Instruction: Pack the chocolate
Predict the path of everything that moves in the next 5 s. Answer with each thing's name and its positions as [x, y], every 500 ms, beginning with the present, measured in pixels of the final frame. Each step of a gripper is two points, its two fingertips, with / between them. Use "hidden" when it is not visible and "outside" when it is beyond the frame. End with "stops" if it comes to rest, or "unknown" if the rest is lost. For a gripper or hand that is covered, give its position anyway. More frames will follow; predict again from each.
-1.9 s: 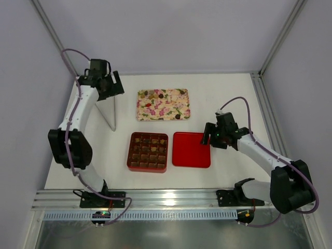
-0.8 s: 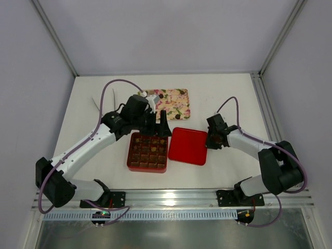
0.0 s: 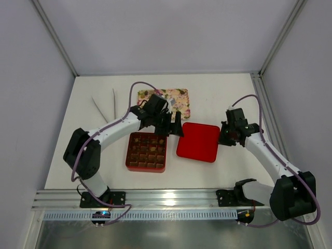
red square lid: [198, 142] [198, 139] [191, 135] [182, 129] [176, 124] [175, 123] [175, 124] [178, 123] [174, 120] [166, 125] [158, 134]
robot's left gripper: [170, 135]/[183, 136] [174, 134]/[188, 134] [185, 133]/[190, 132] [180, 127]/[181, 127] [170, 123]/[171, 122] [169, 122]/[170, 121] [169, 123]/[170, 121] [153, 122]/[164, 110] [118, 114]/[129, 106] [114, 151]/[117, 148] [126, 154]/[128, 152]
robot's right gripper: [218, 142]/[218, 142] [219, 139]/[219, 139] [212, 138]/[212, 138] [196, 138]/[209, 137] [170, 148]/[184, 137] [172, 141]/[180, 131] [172, 134]/[173, 133] [175, 133]/[176, 132] [179, 127]/[181, 125] [169, 127]/[170, 127] [164, 129]/[165, 129]

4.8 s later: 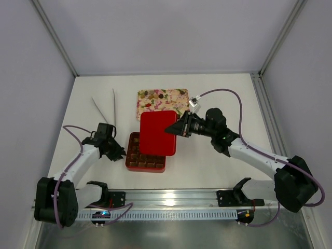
red square lid: [158, 133] [158, 136] [157, 140] [156, 143] [156, 146] [157, 148] [159, 149] stops
red chocolate box with compartments: [146, 152] [154, 152] [159, 151] [159, 151] [159, 151] [160, 152] stops
robot's left gripper: [123, 156]/[125, 154] [134, 152]/[137, 149] [117, 143]/[125, 136] [123, 143]/[134, 133] [132, 144]/[142, 135] [137, 147]/[147, 139] [138, 147]/[149, 140] [139, 149]/[150, 142] [141, 148]/[153, 142] stops
robot's right gripper: [165, 130]/[166, 130] [166, 131]/[166, 131] [165, 135]/[165, 136] [164, 137]/[164, 137] [164, 140]/[164, 141] [165, 143]/[165, 143] [168, 142]/[168, 143] [173, 142]/[173, 145] [178, 141]/[178, 144] [180, 143]/[182, 146] [182, 145]/[185, 148]

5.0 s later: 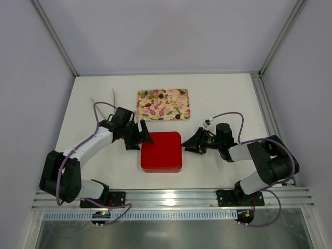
robot's left gripper: [141, 148]/[153, 143] [140, 148]/[153, 143] [140, 149]/[153, 144] [143, 149]/[156, 145] [144, 150]/[158, 147] [144, 152]/[158, 149] [145, 153]/[159, 150] [146, 154]/[160, 151] [144, 152]/[159, 150] [140, 143]/[155, 140] [141, 143]/[156, 140]
robot's right gripper: [182, 144]/[185, 148] [184, 144]/[188, 148] [184, 143]/[191, 147] [176, 146]/[186, 147] [177, 149]/[185, 150] [176, 150]/[184, 151] [177, 152]/[183, 153] [179, 153]/[184, 155] [182, 146]/[190, 149] [180, 140]/[188, 143] [180, 140]/[188, 143]

